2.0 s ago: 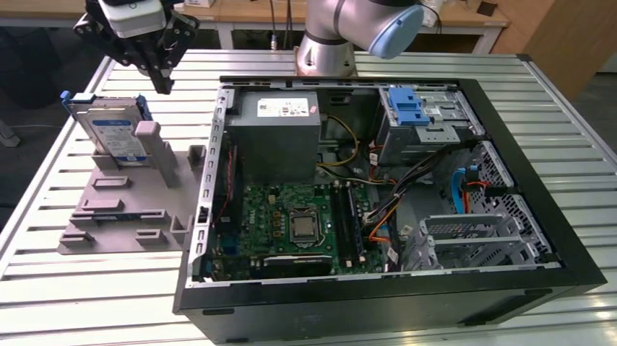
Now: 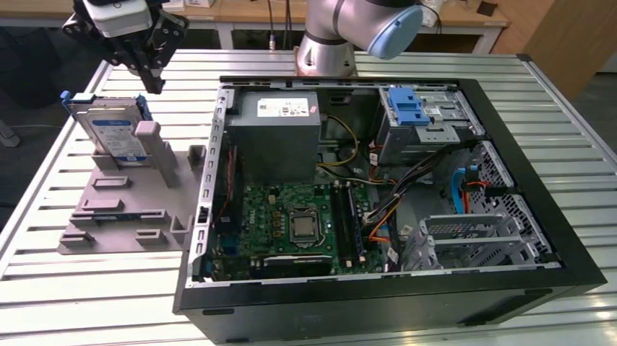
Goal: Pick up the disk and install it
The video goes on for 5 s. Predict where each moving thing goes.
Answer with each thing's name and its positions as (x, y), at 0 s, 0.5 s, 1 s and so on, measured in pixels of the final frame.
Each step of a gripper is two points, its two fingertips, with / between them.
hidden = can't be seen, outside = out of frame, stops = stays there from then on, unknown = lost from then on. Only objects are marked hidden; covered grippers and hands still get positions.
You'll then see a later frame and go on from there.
black robot gripper: (152, 92)/(158, 93) (151, 92)/(157, 93) (150, 92)/(156, 93) (148, 92)/(154, 93) (147, 92)/(152, 93) (145, 92)/(151, 93) (144, 92)/(150, 93) (142, 92)/(148, 93) stops

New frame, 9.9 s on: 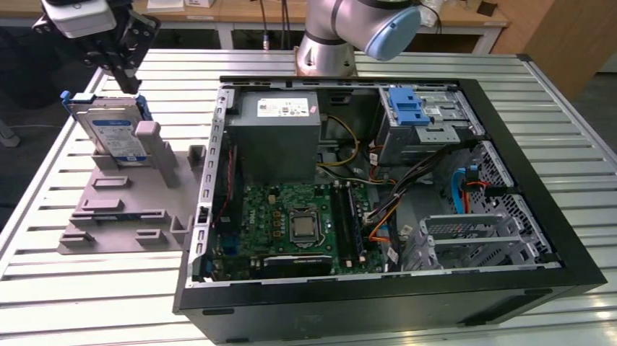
black robot gripper: (128, 92)/(134, 93) (126, 92)/(132, 93) (125, 92)/(131, 93) (124, 92)/(129, 93) (122, 92)/(128, 93) (121, 92)/(127, 93) (120, 92)/(125, 93) (118, 92)/(124, 93) (116, 92)/(121, 93) stops

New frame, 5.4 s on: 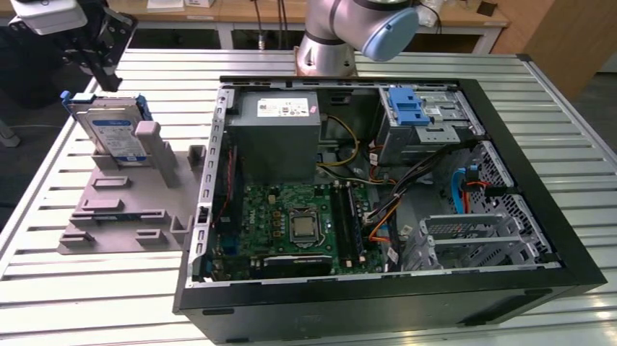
black robot gripper: (108, 90)/(114, 91) (100, 87)/(106, 88) (92, 85)/(97, 86) (82, 85)/(88, 86) (74, 85)/(80, 86) stops

